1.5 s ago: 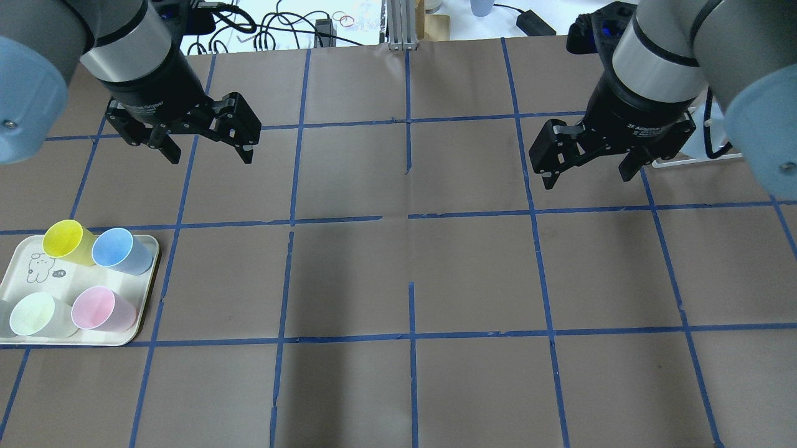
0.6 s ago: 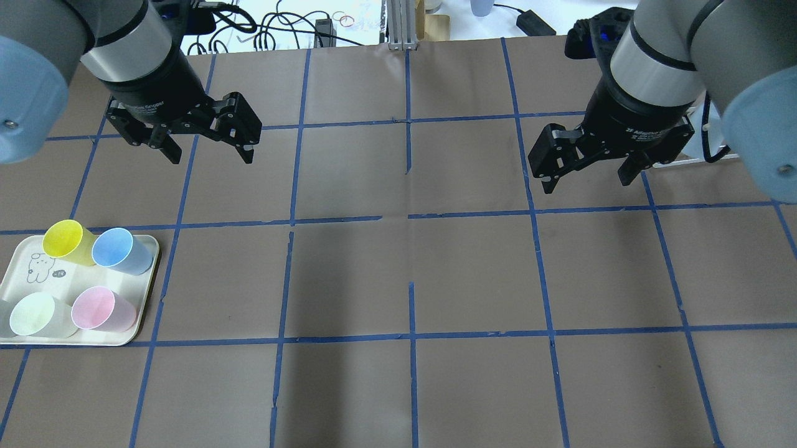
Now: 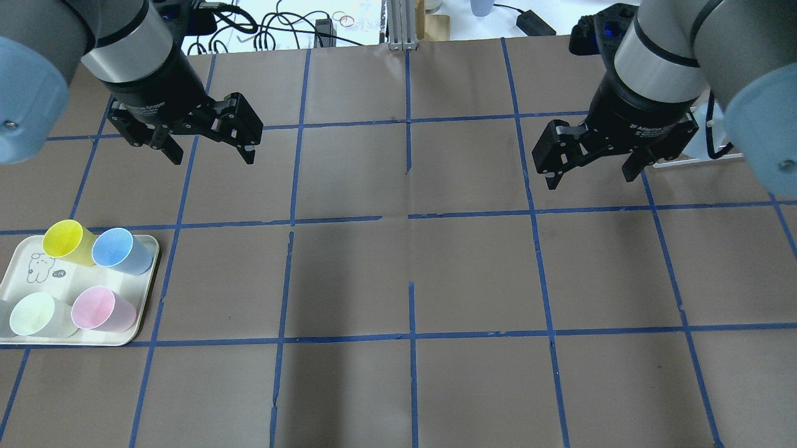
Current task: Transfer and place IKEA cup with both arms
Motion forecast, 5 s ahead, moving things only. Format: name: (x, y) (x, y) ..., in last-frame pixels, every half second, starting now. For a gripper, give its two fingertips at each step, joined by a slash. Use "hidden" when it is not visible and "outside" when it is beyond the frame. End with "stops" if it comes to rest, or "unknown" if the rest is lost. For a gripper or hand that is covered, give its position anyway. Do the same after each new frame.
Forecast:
light blue cup: (704, 132) (704, 132) (704, 132) (704, 132) (704, 132) (704, 132) (704, 132) (704, 132) (703, 132) (709, 127) (726, 111)
robot's left gripper: (184, 160)/(249, 159) (184, 160)/(249, 159) (184, 161)/(250, 159) (184, 161)/(249, 159) (185, 162)/(250, 160) (184, 168)/(249, 167) (184, 170)/(249, 169) (183, 170)/(248, 169) (183, 170)/(248, 168) (186, 170)/(251, 167) (207, 168)/(270, 161)
robot's right gripper: (554, 182)/(624, 176) (582, 169)/(653, 166) (654, 140)/(723, 138) (708, 120)/(769, 110) (720, 119)/(774, 107) (705, 118)/(755, 106) (695, 120)/(742, 110) (691, 125)/(737, 115) (695, 125)/(731, 117) (703, 119)/(737, 111) (724, 100)/(762, 90)

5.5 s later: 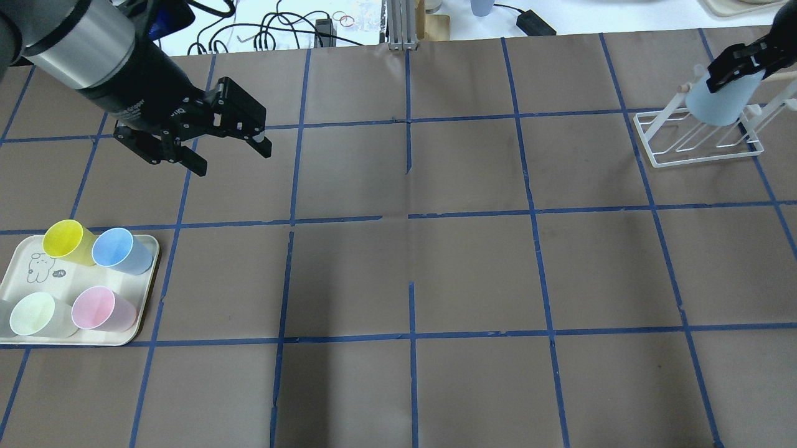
light blue cup: (722, 96) (605, 113) (474, 134) (384, 133) (357, 124) (341, 122) (341, 125) (340, 128) (337, 132) (331, 138) (330, 141)
robot's left gripper: (209, 171)/(268, 153) (219, 166)/(254, 122) (276, 184)/(284, 133) (286, 187)/(278, 133) (275, 174)/(259, 118) (293, 185)/(277, 130) (305, 193)/(291, 137) (318, 198)/(306, 142) (320, 198)/(307, 142) (328, 197)/(316, 143) (328, 190)/(318, 146)
robot's right gripper: (713, 84)/(756, 74) (593, 99)/(635, 96) (447, 126)/(489, 135) (379, 105)/(413, 134) (357, 97)/(377, 141) (351, 95)/(364, 143) (353, 106)/(367, 151) (350, 103)/(363, 150) (345, 105)/(358, 152) (338, 110)/(352, 157) (338, 114)/(352, 160)

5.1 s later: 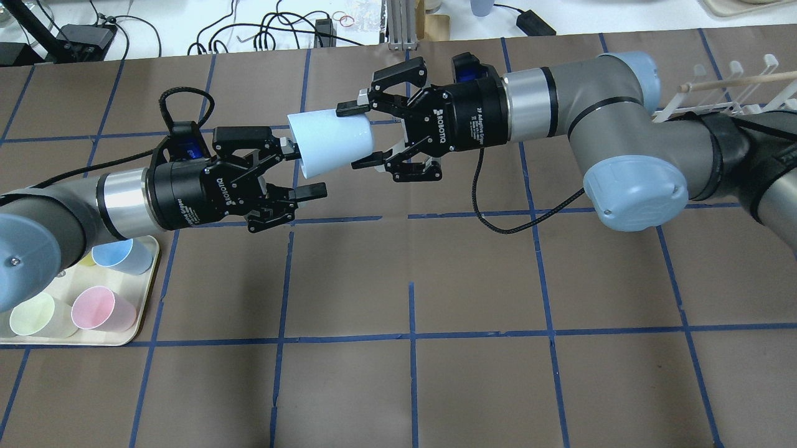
light blue cup: (330, 142) (331, 141) (331, 136) (327, 134) (320, 151) (255, 197) (181, 249) (75, 250) (38, 248) (17, 248) (5, 247)
robot's left gripper: (327, 187)/(319, 146) (327, 165)/(325, 156) (326, 163)/(324, 154) (326, 161)/(325, 158) (318, 173)/(318, 170) (271, 232)/(272, 230) (167, 266)/(168, 265) (48, 260)/(51, 260) outside outside outside
robot's right gripper: (339, 114)/(352, 160) (339, 115)/(353, 161) (341, 114)/(356, 165) (359, 88)/(374, 156) (448, 58)/(458, 124) (496, 93)/(525, 149) (533, 132)/(581, 174) (566, 172)/(633, 184) (574, 183)/(643, 185) stops

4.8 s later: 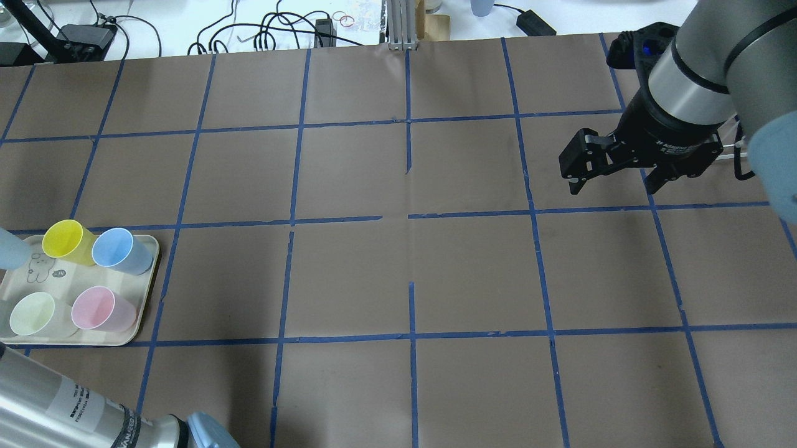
light blue cup: (2, 248) (11, 246) (17, 244) stops
robot's left gripper: outside outside outside outside outside outside/(18, 202) (41, 211)/(97, 193) (135, 223)/(196, 211) (190, 187)/(252, 179) (186, 148)/(251, 146) (177, 155)/(240, 153)

